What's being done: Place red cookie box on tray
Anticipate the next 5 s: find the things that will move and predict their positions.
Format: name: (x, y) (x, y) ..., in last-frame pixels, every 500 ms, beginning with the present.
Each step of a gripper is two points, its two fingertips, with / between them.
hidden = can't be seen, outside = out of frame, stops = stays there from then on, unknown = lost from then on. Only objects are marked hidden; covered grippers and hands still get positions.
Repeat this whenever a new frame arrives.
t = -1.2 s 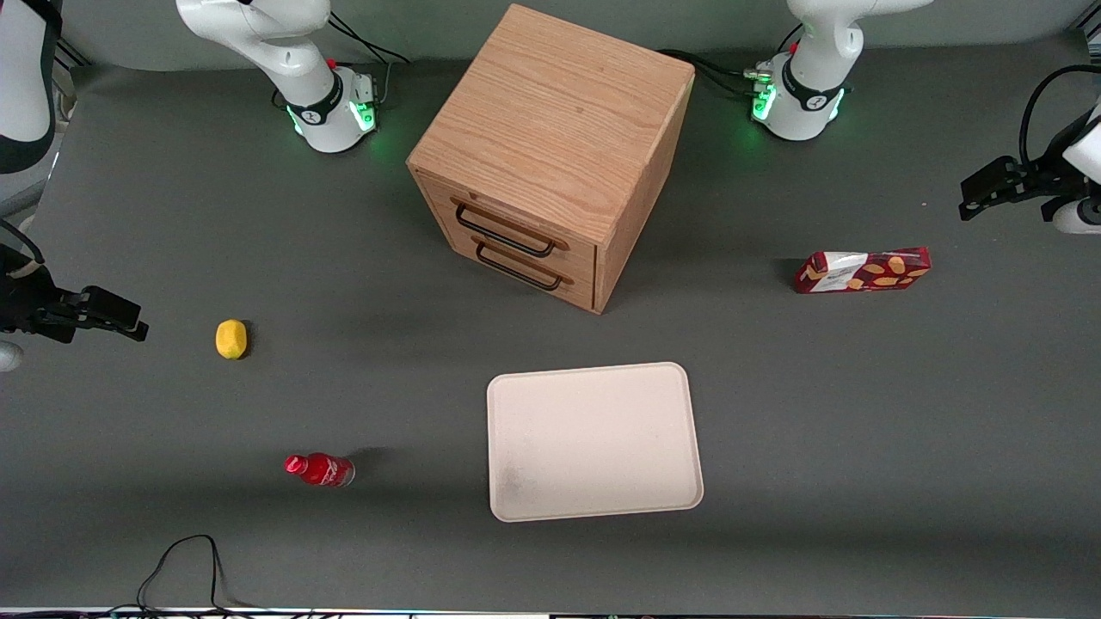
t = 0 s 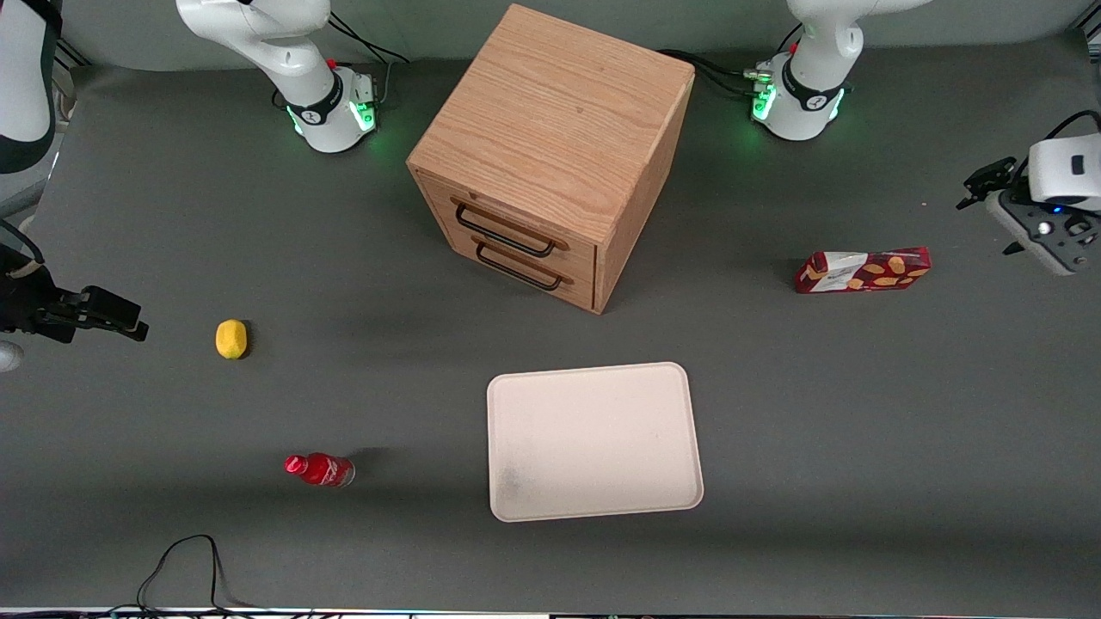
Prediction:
red cookie box: (862, 270) (862, 270) (862, 270) (862, 270) (862, 269) (871, 278) (896, 302) (821, 341) (744, 379) (684, 410) (670, 419)
gripper: (960, 207)/(1003, 249) (909, 233)/(934, 277) (877, 244)/(897, 284) (856, 261)/(868, 292) (860, 275)/(861, 279) (878, 268)/(880, 271) (902, 285)/(906, 288) (832, 301)/(837, 302) (721, 368)/(726, 368) (676, 410)/(680, 410) (664, 420)/(667, 420)

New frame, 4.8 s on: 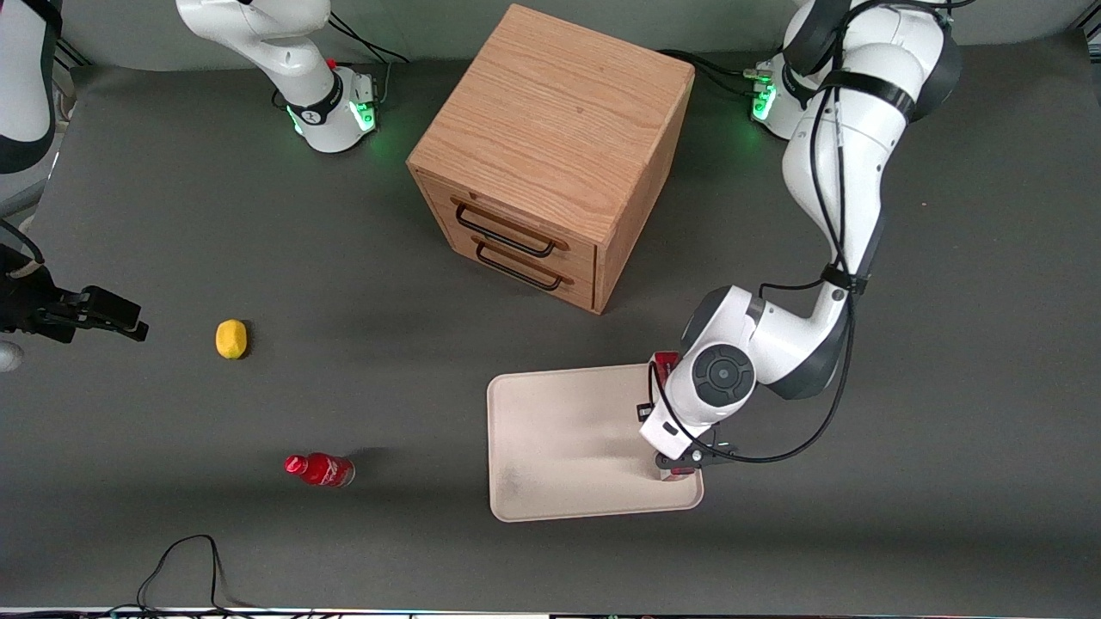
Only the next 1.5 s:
gripper: (666, 417)/(670, 417) (661, 425)/(671, 424) (652, 436)/(698, 429) (697, 420)/(753, 411)

